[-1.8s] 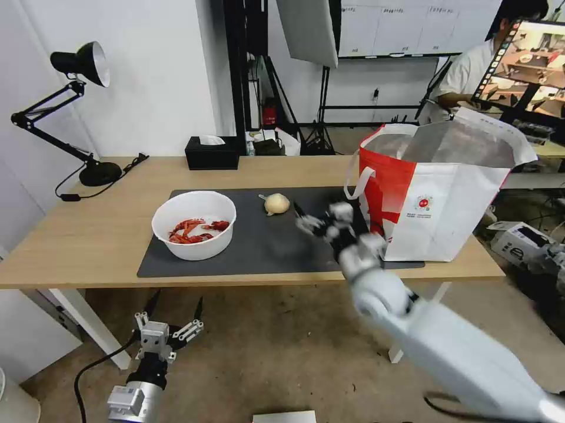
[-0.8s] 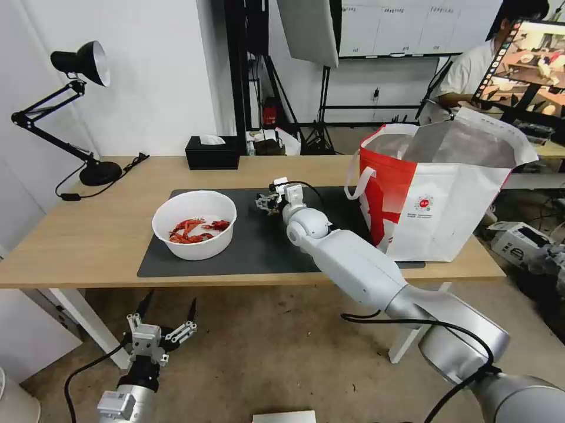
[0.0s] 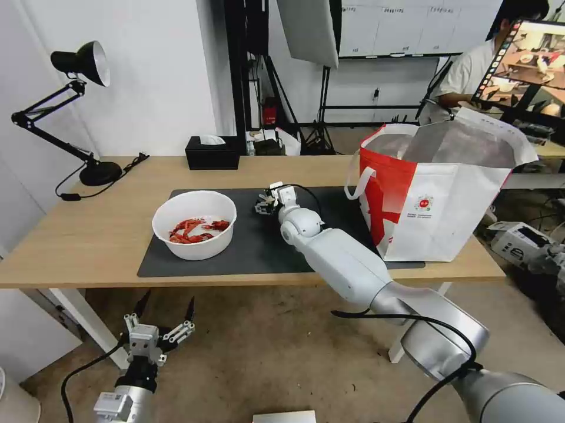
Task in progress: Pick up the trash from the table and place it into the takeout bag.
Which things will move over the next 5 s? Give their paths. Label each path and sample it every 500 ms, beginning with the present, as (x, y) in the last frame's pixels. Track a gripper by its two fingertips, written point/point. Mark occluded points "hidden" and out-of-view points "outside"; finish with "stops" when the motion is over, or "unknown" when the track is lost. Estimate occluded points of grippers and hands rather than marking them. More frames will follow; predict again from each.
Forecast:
beige crumpled trash: (275, 204) (275, 203) (278, 201) (299, 180) (355, 127) (383, 130) (399, 122) hidden hidden hidden hidden
robot's right gripper: (286, 193)/(258, 201) (284, 194)/(261, 201) (281, 198)/(273, 200) (307, 152)/(304, 153) (374, 109)/(371, 110) (395, 126)/(392, 126) (414, 115)/(411, 115) (433, 117)/(419, 117) (447, 115)/(406, 115) (426, 120)/(378, 121) (385, 183)/(343, 190)

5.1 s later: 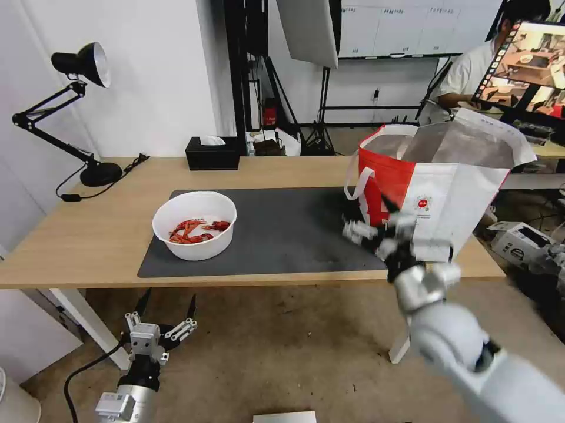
white bowl with crayfish shells: (194, 225) (194, 225) (194, 225) (194, 225) (194, 225) (194, 225) (194, 225) (196, 224) (195, 220) (189, 213) (185, 207)
robot's left gripper: (149, 291)/(195, 296) (151, 292)/(197, 297) (151, 293)/(197, 299) (151, 292)/(197, 298) (122, 250)/(168, 253) (138, 224)/(174, 221) (137, 234)/(168, 226) (148, 237)/(177, 227) (157, 233)/(175, 226) (162, 231)/(164, 230) (149, 205)/(149, 205)
robot's right gripper: (381, 206)/(340, 214) (383, 258)/(344, 265) (379, 279)/(341, 285) stops

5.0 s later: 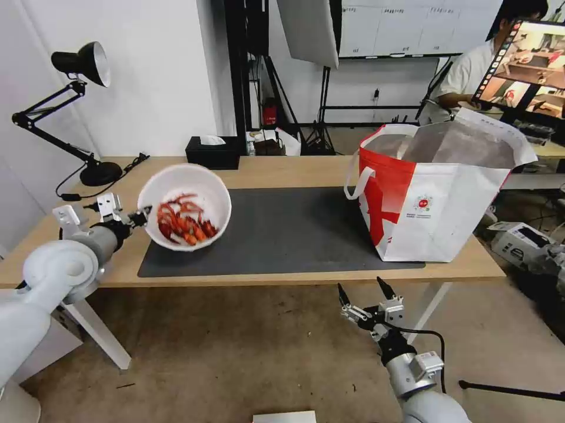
white bowl with crayfish shells: (185, 207) (170, 190) (198, 175) (246, 147) (308, 121) (371, 96) (403, 98) (415, 117) (426, 136) hidden hidden
robot's left gripper: (149, 205)/(149, 205) (130, 183)/(131, 183) (158, 172)/(158, 172) (214, 134)/(215, 134) (271, 102)/(271, 102) (328, 84)/(329, 84) (360, 88)/(360, 88) (371, 105)/(371, 105) (382, 120)/(382, 120) (383, 130)/(383, 131) (378, 138)/(393, 141)

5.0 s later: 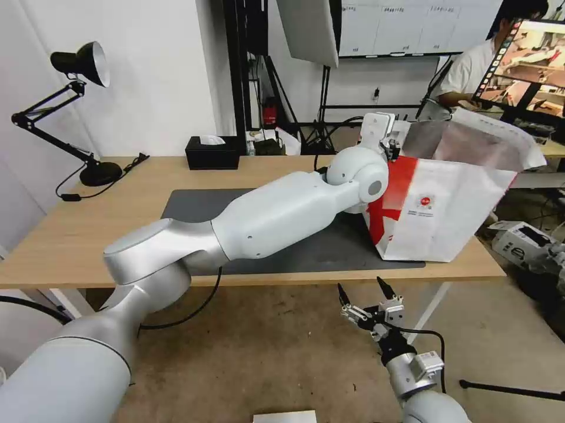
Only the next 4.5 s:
robot's left gripper: (378, 138)/(393, 141) (357, 135)/(395, 139) (309, 131)/(349, 134) (267, 157)/(305, 162) (215, 185)/(252, 191) (171, 215)/(210, 220) (153, 238)/(194, 242) (130, 267)/(173, 268) (117, 295)/(162, 294) (114, 301)/(160, 300)

